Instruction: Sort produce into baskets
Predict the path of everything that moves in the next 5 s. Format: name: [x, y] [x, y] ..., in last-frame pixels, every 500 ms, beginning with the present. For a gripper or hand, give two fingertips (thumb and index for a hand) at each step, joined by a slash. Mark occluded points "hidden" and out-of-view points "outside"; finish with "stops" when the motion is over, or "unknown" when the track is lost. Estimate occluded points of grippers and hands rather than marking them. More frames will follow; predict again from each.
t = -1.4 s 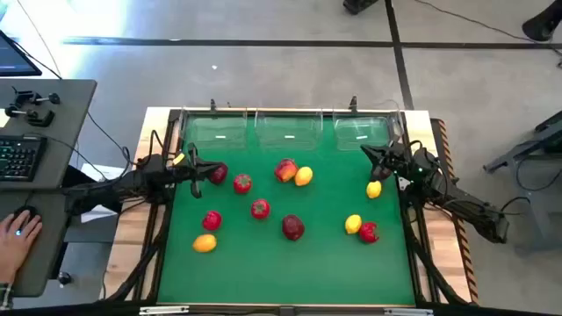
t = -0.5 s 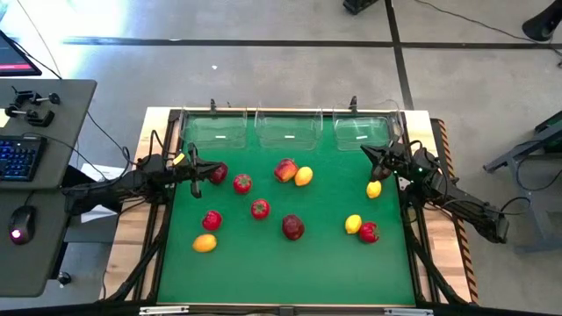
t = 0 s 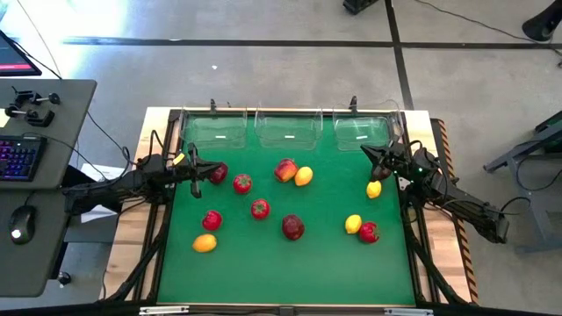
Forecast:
robot's left gripper: [220, 165]/[220, 165] [220, 165]/[220, 165] [217, 169]/[217, 169] [221, 162]/[221, 162] [227, 153]/[227, 153] [236, 167]/[236, 167] [257, 185]/[257, 185] [264, 188]/[264, 188] [261, 198]/[260, 204] [261, 203]/[259, 214] [263, 196]/[261, 209]

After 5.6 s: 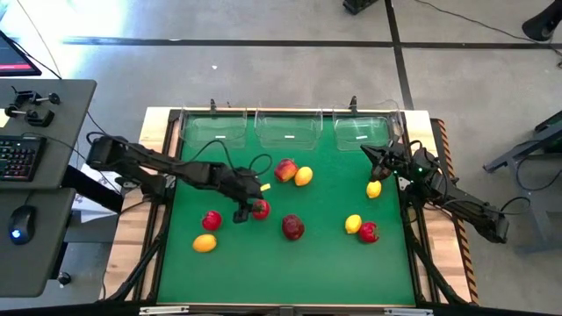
red tomato: [260, 209] [260, 211] [261, 209] [263, 206] [271, 191] [281, 146] [284, 131] [286, 124] [286, 120] [282, 121] [278, 121]
robot's left gripper: [263, 200]/[261, 211] [263, 201]/[261, 212] [263, 203]/[262, 207] [265, 203]/[265, 203] [272, 193]/[272, 193] [283, 144]/[283, 144] [287, 118]/[287, 118] [293, 113]/[293, 113] [288, 119]/[288, 119] [284, 122]/[284, 122] [279, 116]/[279, 116]

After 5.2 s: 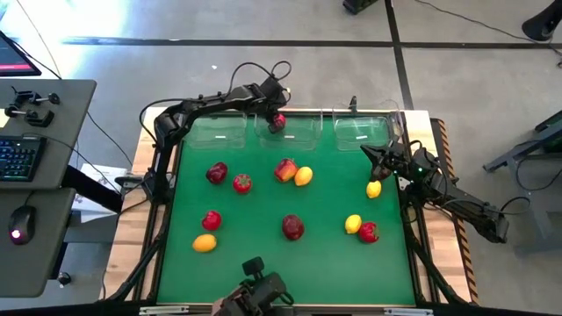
hand on the right: outside outside [243, 293]/[238, 283] [245, 299]/[244, 286] [253, 307]/[256, 293] [266, 310]/[269, 300] outside outside outside outside outside
robot's left gripper: [277, 115]/[277, 115] [273, 113]/[273, 113] [270, 112]/[271, 114] [277, 106]/[280, 113] [288, 104]/[291, 110] [300, 103]/[300, 103] [301, 113]/[301, 113] [285, 142]/[285, 142] [276, 157]/[276, 157] stops

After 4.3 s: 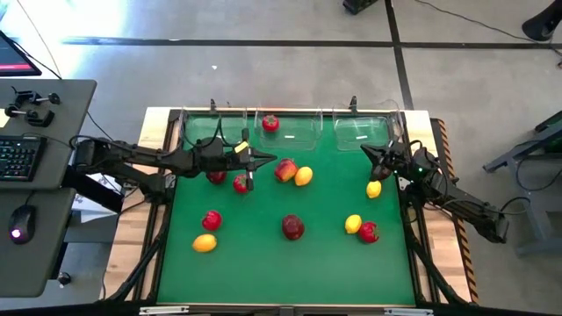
robot's right gripper: [361, 146]/[361, 146] [364, 139]/[364, 139] [363, 133]/[363, 133] [353, 136]/[353, 136] [360, 162]/[364, 160] [363, 186]/[374, 182] [363, 189]/[377, 184] [366, 192]/[381, 187] [365, 191]/[379, 187] [363, 193]/[376, 188] [363, 194]/[373, 189]

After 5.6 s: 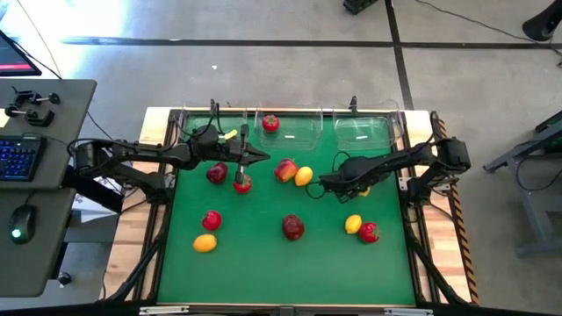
yellow lemon: [363, 188] hidden [349, 121] [337, 122] stops
robot's left gripper: [269, 157]/[269, 157] [269, 157]/[269, 157] [269, 157]/[269, 157] [269, 156]/[269, 156] [269, 156]/[269, 156] [269, 156]/[269, 156] [269, 157]/[269, 157] [270, 156]/[270, 156] [269, 158]/[269, 158] [267, 176]/[267, 176] [272, 202]/[272, 203]
robot's right gripper: [356, 188]/[365, 182] [347, 137]/[357, 131] [339, 123]/[349, 121] [328, 124]/[338, 121] [330, 118]/[340, 116] [338, 111]/[341, 111] [334, 111]/[334, 110] [331, 125]/[331, 125] [318, 154]/[318, 154] [322, 177]/[322, 177] [320, 187]/[320, 187]

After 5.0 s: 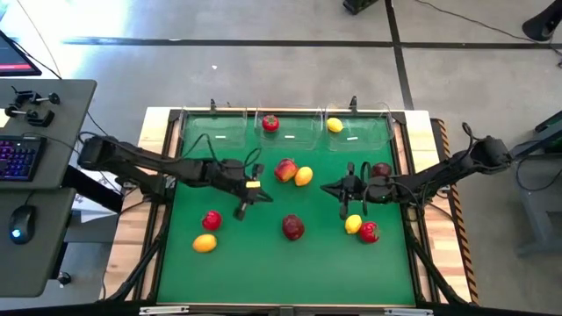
robot's left gripper: [272, 201]/[272, 201] [247, 189]/[247, 190] [215, 183]/[216, 187] [213, 182]/[214, 186] [212, 178]/[214, 183] [211, 176]/[214, 180] [211, 175]/[213, 179] [212, 179]/[212, 179] [211, 178]/[211, 178] [209, 175]/[210, 178] [211, 172]/[214, 179]

